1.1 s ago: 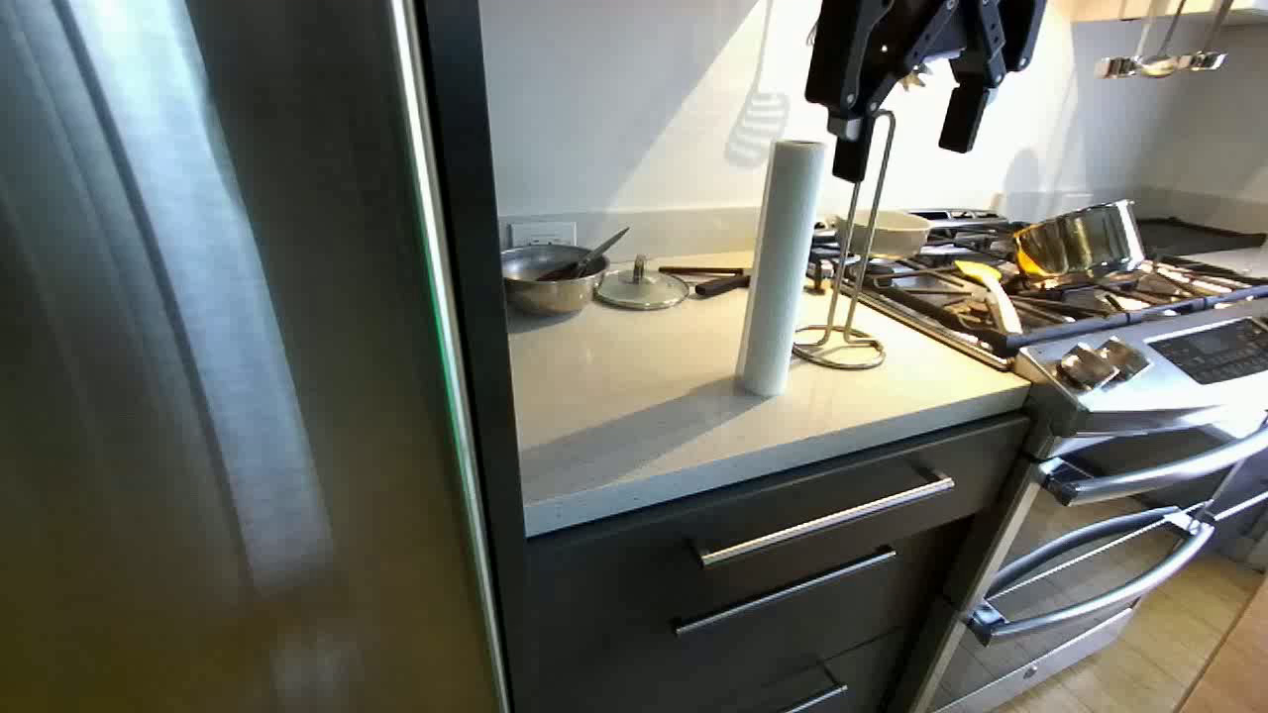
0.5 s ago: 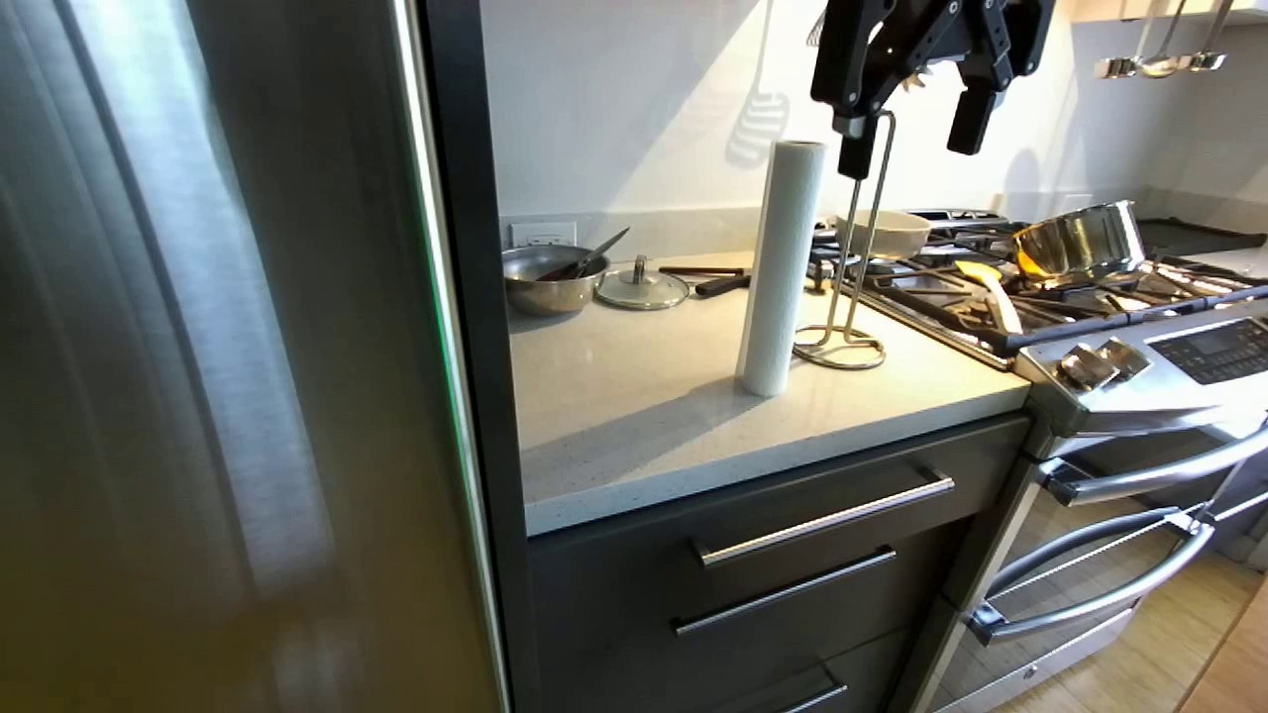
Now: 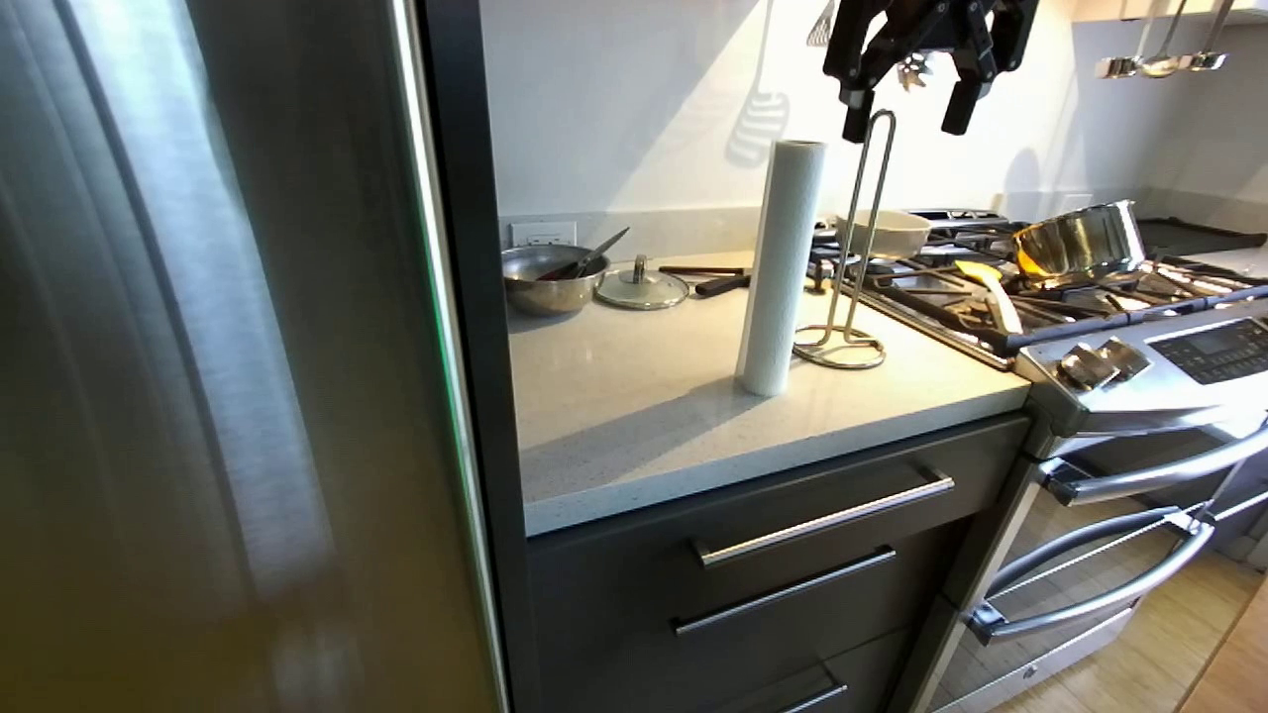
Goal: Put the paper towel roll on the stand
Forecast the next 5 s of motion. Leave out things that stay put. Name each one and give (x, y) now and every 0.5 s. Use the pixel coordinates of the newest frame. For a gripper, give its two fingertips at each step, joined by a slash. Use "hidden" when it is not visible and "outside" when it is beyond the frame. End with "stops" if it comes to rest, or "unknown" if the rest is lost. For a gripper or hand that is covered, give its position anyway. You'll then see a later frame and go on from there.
white paper towel roll: (781, 267) (781, 267) (781, 267) (781, 267) (781, 267) (781, 267) (782, 260) (789, 235) (812, 179) (872, 64) (918, 10)
gripper: (947, 134)/(856, 144) (873, 130)/(793, 137) (878, 125)/(797, 131) (884, 134)/(805, 139) (870, 144)/(796, 149) (851, 158)/(792, 163) (842, 153)/(779, 158) (820, 158)/(796, 160) (851, 64)/(847, 64) outside outside

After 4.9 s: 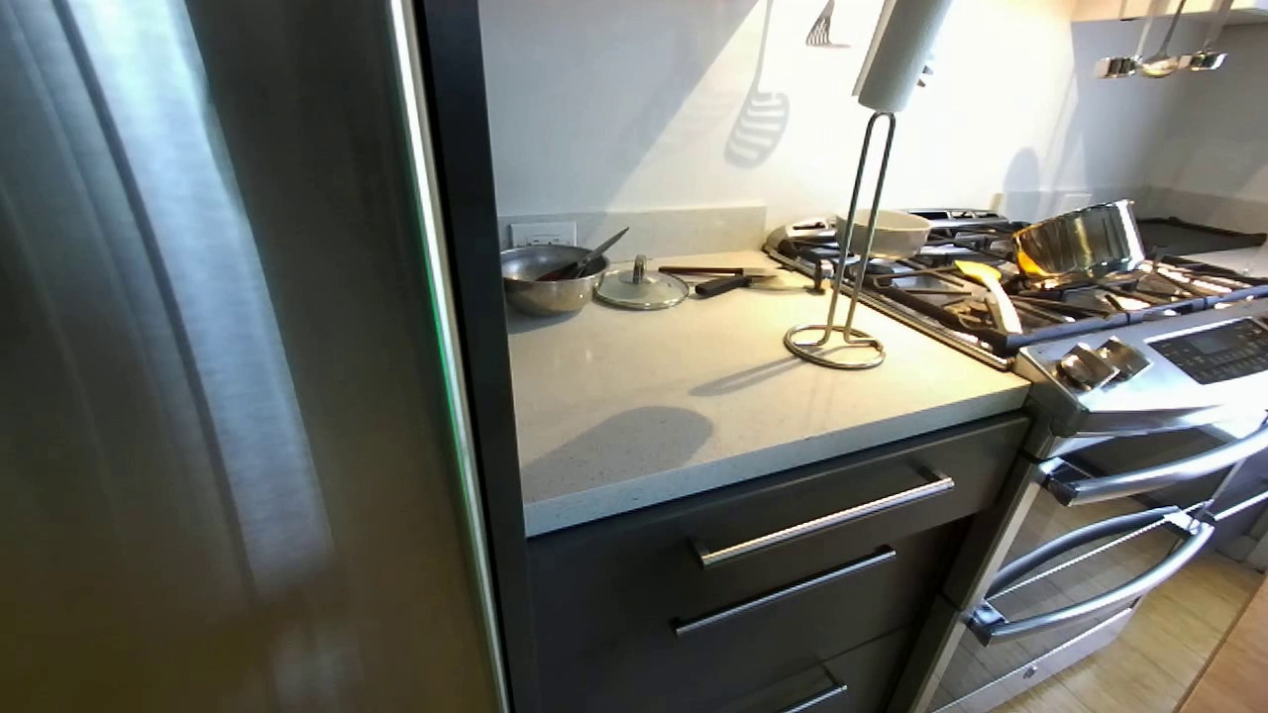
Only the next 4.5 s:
white paper towel roll: (913, 12) (927, 6) (926, 9) (924, 11) (919, 13) (917, 25) (907, 64) (873, 168) (858, 238) (858, 238)

